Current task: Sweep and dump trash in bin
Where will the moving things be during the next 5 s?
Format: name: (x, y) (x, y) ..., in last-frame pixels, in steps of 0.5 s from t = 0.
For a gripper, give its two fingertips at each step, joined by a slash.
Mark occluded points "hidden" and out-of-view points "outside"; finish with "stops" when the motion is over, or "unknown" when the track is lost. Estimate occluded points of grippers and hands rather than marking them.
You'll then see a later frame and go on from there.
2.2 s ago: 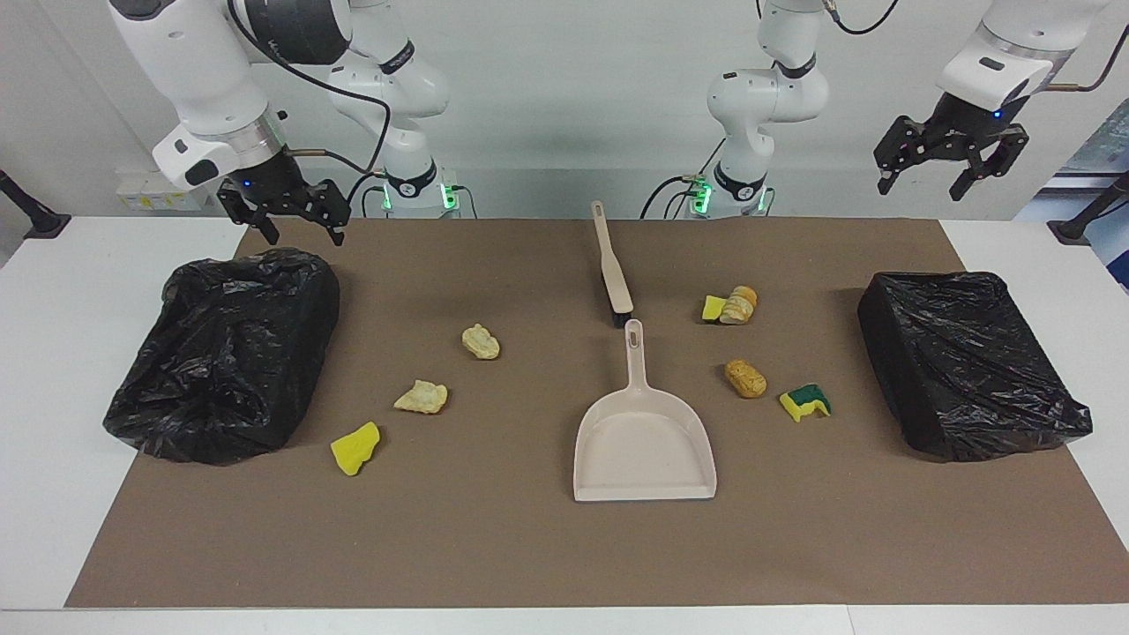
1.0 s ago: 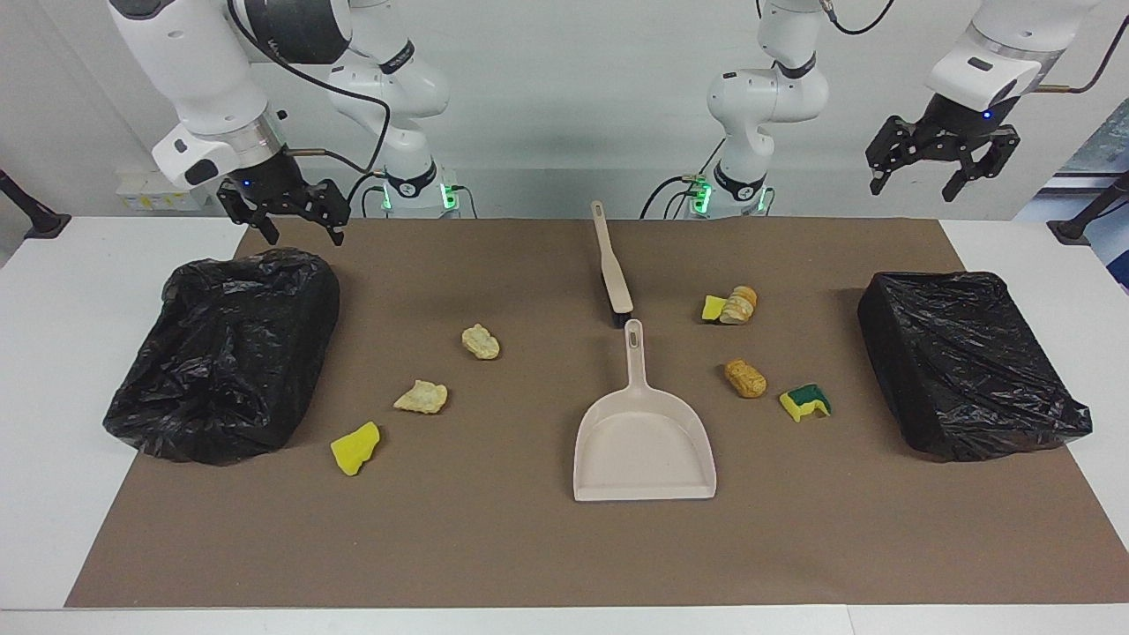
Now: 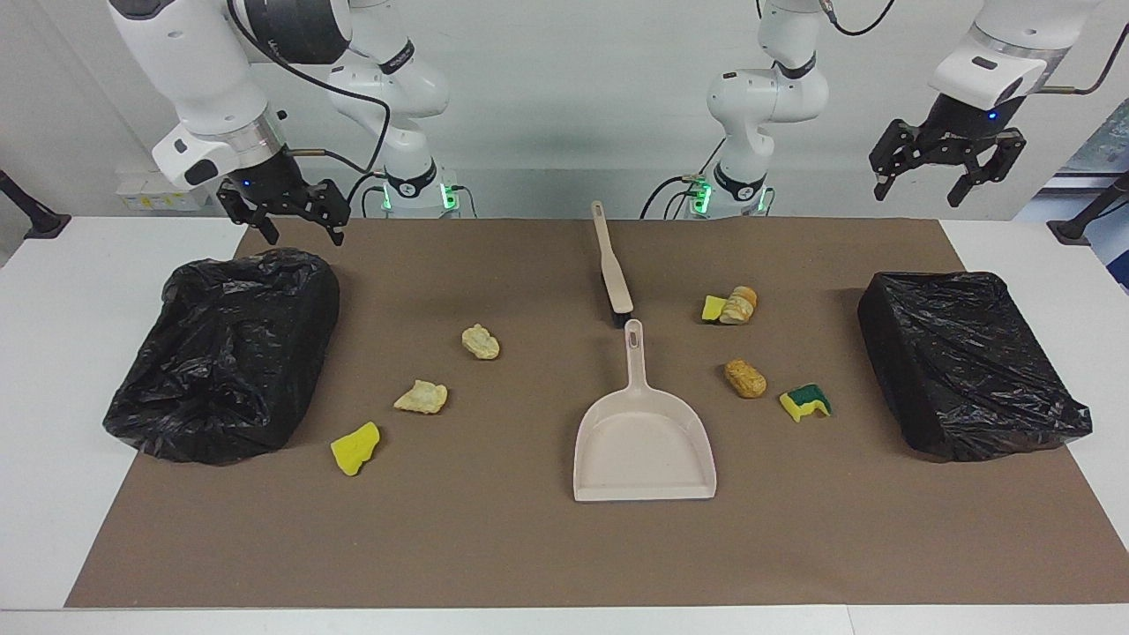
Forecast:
robot's left gripper: (884, 195)/(952, 200) (881, 195)/(949, 200) (877, 196)/(944, 202) (874, 197)/(941, 203) (814, 203)/(878, 210) (709, 209)/(764, 214) (646, 214)/(695, 216) (609, 218)/(655, 218) (583, 228)/(624, 227) (587, 234)/(620, 232) (599, 237)/(610, 237)
robot's right gripper: (276, 240)/(337, 241) (276, 240)/(337, 241) (276, 240)/(337, 241) (276, 240)/(337, 241) (276, 240)/(337, 241) (270, 240)/(331, 242) (318, 284)/(377, 284) (414, 337)/(471, 333) (512, 353)/(565, 350) (587, 357)/(638, 358) (606, 366)/(653, 368)

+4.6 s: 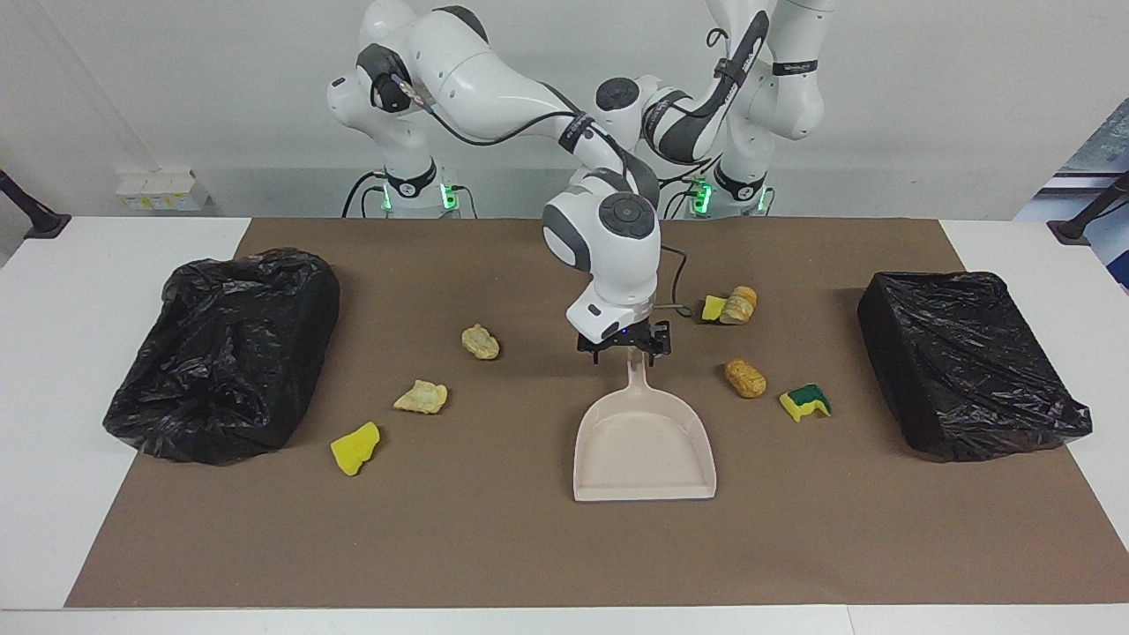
beige dustpan: (644, 436) (644, 436) (636, 437) (618, 442) (625, 419) (615, 391) (598, 367) (595, 359) (603, 358) stops
beige hand brush: hidden hidden (665, 277) (723, 283) (762, 281) (785, 280) (793, 276) (786, 268) (749, 265) (715, 285) (664, 299)
small yellow sponge piece: (713, 309) (713, 309) (713, 309) (713, 309) (713, 309) (713, 309) (713, 309) (713, 309) (713, 309) (689, 327) (649, 368)
striped bread roll piece: (739, 305) (739, 305) (739, 305) (739, 305) (739, 305) (739, 305) (739, 305) (739, 305) (739, 305) (714, 330) (666, 358)
robot's left gripper: (589, 235)/(618, 233) (601, 237)/(612, 236) (634, 241)/(646, 239) (690, 245)/(702, 241) (724, 242)/(735, 236) (739, 243)/(750, 237) (750, 238)/(760, 231) (749, 231)/(758, 224) (710, 231)/(719, 225) (673, 251)/(681, 246) (630, 270)/(640, 266)
robot's right gripper: (598, 361)/(648, 363) (609, 367)/(651, 369) (623, 369)/(642, 370) (597, 370)/(615, 370) (579, 348)/(596, 343) (552, 343)/(564, 332) (528, 349)/(531, 334) (528, 354)/(528, 339) (537, 361)/(537, 346) stops

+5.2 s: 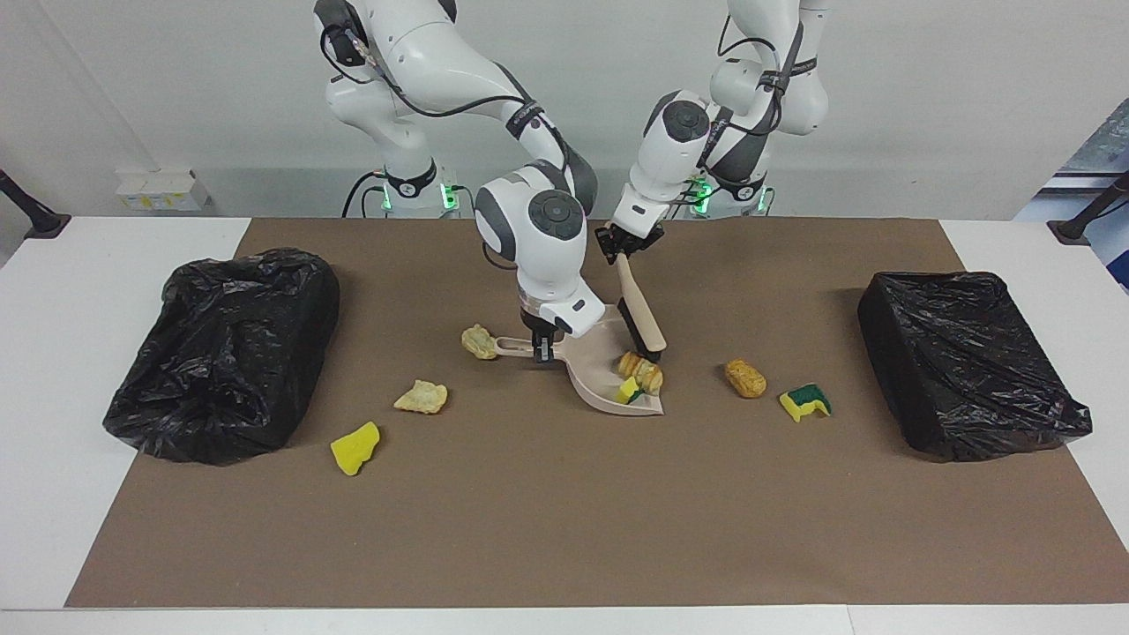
beige dustpan: (605, 358) (605, 358) (605, 360) (603, 362) (603, 362) (603, 363) (603, 363) (601, 365) (595, 368) (588, 378) (556, 390)
beige hand brush: (637, 305) (619, 285) (721, 307) (824, 338) (844, 361) (812, 361) (728, 347) (665, 325) (642, 315) (664, 301) (656, 284)
small yellow sponge piece: (628, 390) (628, 393) (626, 396) (626, 397) (626, 397) (624, 399) (624, 400) (623, 402) (619, 407) (610, 418) (573, 433)
striped bread roll piece: (640, 372) (617, 374) (616, 376) (616, 376) (616, 378) (617, 379) (617, 379) (612, 383) (599, 388) (591, 396) (554, 410)
brown oval nugget: (744, 377) (744, 377) (744, 377) (744, 377) (744, 377) (739, 375) (695, 361) (632, 341) (600, 335) (594, 342) (565, 351)
green and yellow sponge piece: (804, 402) (804, 402) (804, 402) (804, 402) (803, 402) (789, 398) (714, 384) (644, 363) (615, 357) (617, 367) (586, 377)
robot's left gripper: (610, 262)/(620, 261) (600, 237)/(612, 238) (695, 260)/(707, 259) (803, 289)/(816, 288) (821, 316)/(834, 314) (791, 316)/(803, 315) (702, 303)/(713, 300) (631, 276)/(642, 275) (619, 270)/(631, 270) (645, 257)/(657, 256) (635, 241)/(646, 239)
robot's right gripper: (539, 362)/(539, 348) (539, 362)/(538, 348) (538, 363)/(538, 348) (538, 362)/(538, 348) (538, 362)/(539, 348) (539, 362)/(540, 347) (539, 361)/(540, 347) (538, 362)/(539, 348) (529, 365)/(531, 351) (524, 371)/(527, 357) (480, 380)/(485, 364)

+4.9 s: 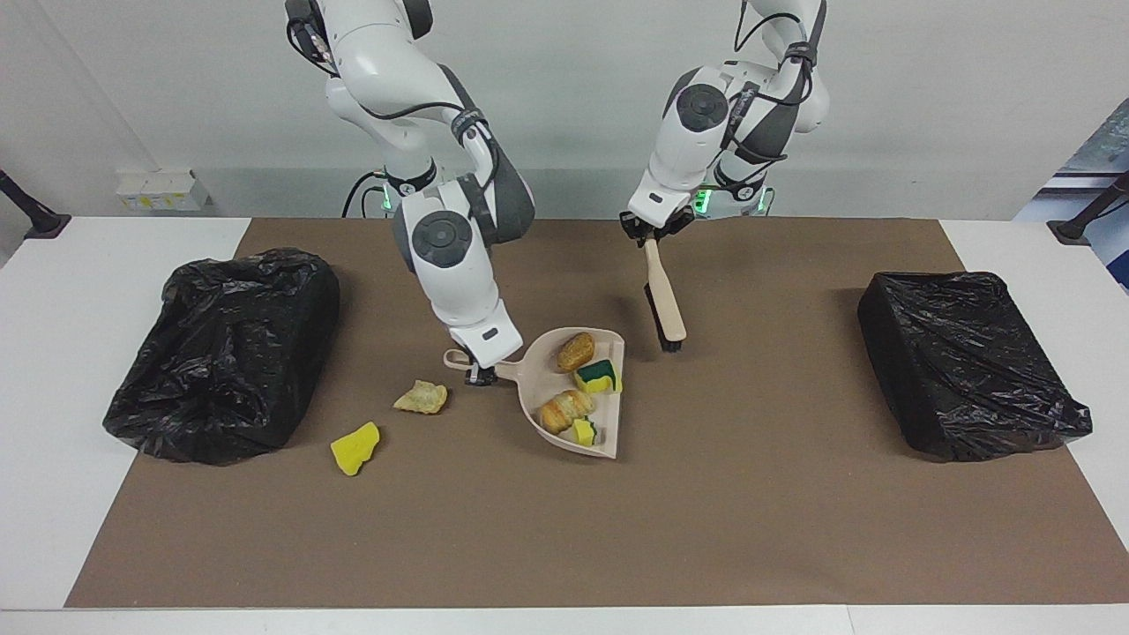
beige dustpan: (566, 390) (479, 391) (385, 383) (254, 330) (165, 296) (139, 284) (121, 266) (164, 277) (273, 310) (370, 338) (464, 365)
beige hand brush: (661, 288) (620, 257) (609, 250) stops
small yellow sponge piece: (584, 432) (493, 437) (398, 427) (268, 371) (185, 342) (175, 340) (200, 347) stops
striped bread roll piece: (564, 409) (475, 414) (383, 406) (249, 353) (164, 321) (159, 315) (199, 323) (224, 328) stops
brown oval nugget: (575, 351) (491, 352) (399, 343) (273, 293) (192, 264) (188, 266) (214, 292) stops
green and yellow sponge piece: (596, 377) (511, 377) (419, 368) (289, 316) (201, 289) (201, 287) (252, 292) stops
robot's left gripper: (639, 244)/(651, 242) (599, 220)/(610, 219) (591, 217)/(602, 216) (588, 219)/(605, 217) (577, 222)/(616, 219) (597, 249)/(640, 247) (672, 261)/(723, 261) (742, 245)/(800, 249) (817, 209)/(883, 214) (822, 211)/(888, 215) (828, 216)/(895, 221)
robot's right gripper: (488, 380)/(492, 364) (397, 387)/(402, 370) (296, 380)/(302, 363) (158, 327)/(166, 311) (55, 278)/(63, 261) (36, 251)/(47, 235) outside/(9, 191) (54, 236)/(65, 221) (173, 282)/(182, 267) (307, 300)/(319, 287) (411, 306)/(427, 297)

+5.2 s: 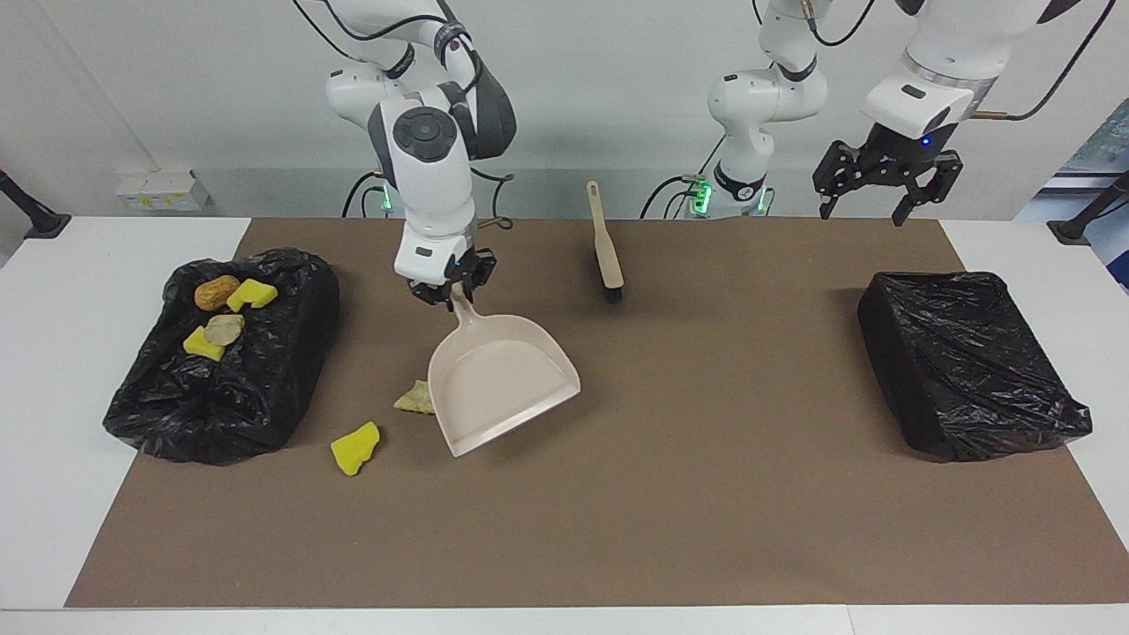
beige dustpan: (496, 374) (575, 392) (623, 412) stops
beige hand brush: (605, 247) (605, 247) hidden hidden (605, 247) (605, 247) (605, 247) (605, 247) (582, 256) (525, 292) (446, 341)
robot's left gripper: (829, 215)/(896, 220) (838, 215)/(905, 219) (846, 215)/(913, 219) (846, 215)/(913, 219) (843, 232)/(911, 236) (762, 276)/(826, 284) (662, 313)/(718, 320) (593, 329)/(642, 335) (594, 333)/(639, 337) (606, 343)/(631, 344) (611, 344)/(627, 345)
robot's right gripper: (449, 308)/(465, 302) (552, 320)/(568, 317) (606, 348)/(622, 347) (596, 348)/(639, 344) (592, 276)/(637, 270) (580, 213)/(620, 208) (583, 215)/(612, 213) (593, 218)/(606, 218) (585, 232)/(596, 233) (538, 249)/(550, 251) (459, 298)/(472, 300)

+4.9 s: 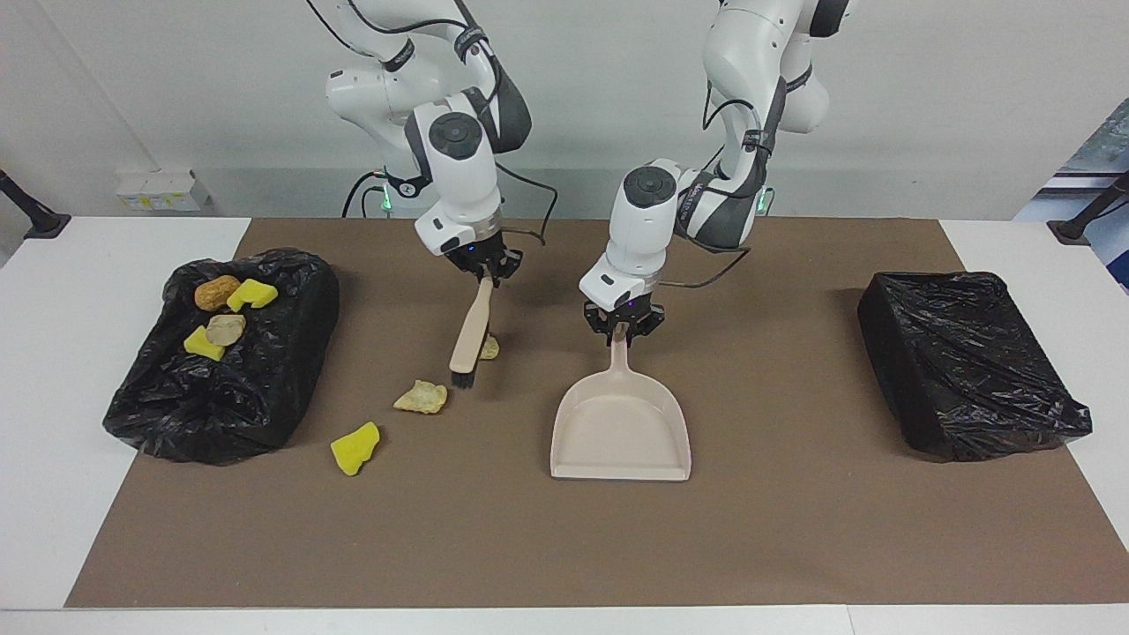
beige dustpan: (619, 418) (621, 417) (622, 393) (618, 370) (609, 340) (602, 330) (602, 330) (602, 330) (602, 330) (602, 330) (612, 337)
beige hand brush: (473, 325) (378, 382) (334, 411) (377, 403) (451, 375) (527, 350) (553, 314) (494, 314) (491, 312) (567, 307) (550, 310)
pale rounded food scrap: (480, 342) (480, 342) (480, 342) (480, 342) (487, 340) (519, 328) (519, 330) (519, 330) (525, 329) (589, 320) (591, 325)
pale wedge-shaped food scrap: (422, 397) (422, 397) (423, 397) (431, 394) (485, 367) (550, 340) (587, 322) (595, 316) (596, 316) (616, 314) (623, 319)
bright yellow sponge chunk: (355, 448) (355, 448) (365, 440) (403, 417) (478, 393) (561, 371) (601, 348) (610, 342) (611, 342) (618, 344) (628, 349)
robot's left gripper: (610, 344)/(627, 345) (630, 339)/(647, 342) (661, 324)/(675, 332) (682, 315)/(692, 326) (674, 300)/(681, 312) (669, 296)/(675, 308) (669, 298)/(675, 310) (669, 298)/(675, 310) (669, 298)/(675, 310) (671, 299)/(676, 311) (691, 308)/(698, 320)
robot's right gripper: (484, 282)/(497, 284) (375, 331)/(389, 332) (313, 369)/(328, 370) (364, 352)/(378, 351) (437, 331)/(450, 330) (515, 305)/(527, 302) (541, 269)/(553, 263) (472, 268)/(485, 265) (475, 272)/(487, 270) (551, 268)/(563, 265) (511, 275)/(524, 272)

